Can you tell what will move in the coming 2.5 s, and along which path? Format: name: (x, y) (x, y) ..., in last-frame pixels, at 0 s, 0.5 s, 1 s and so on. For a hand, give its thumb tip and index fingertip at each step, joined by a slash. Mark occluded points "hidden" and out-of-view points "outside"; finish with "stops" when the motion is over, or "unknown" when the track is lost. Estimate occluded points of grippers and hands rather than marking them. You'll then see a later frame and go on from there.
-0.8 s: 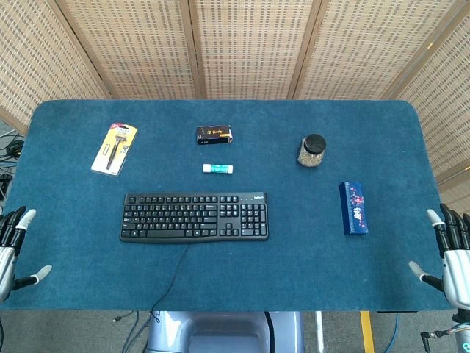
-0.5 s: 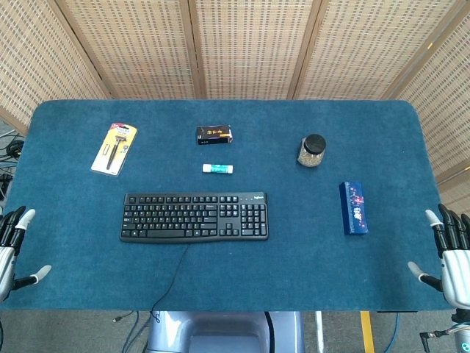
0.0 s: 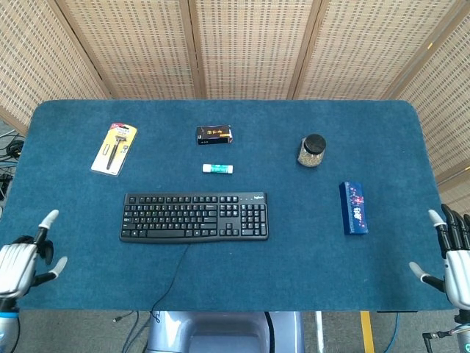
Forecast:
left robot hand: (65, 258)/(57, 212) (90, 248)/(94, 215) (108, 242)/(120, 218) (114, 243)/(127, 220) (110, 239)/(122, 215) (86, 237)/(77, 194)
right robot hand: (410, 263)/(430, 211) (415, 262)/(437, 210) (417, 261)/(440, 208) stops

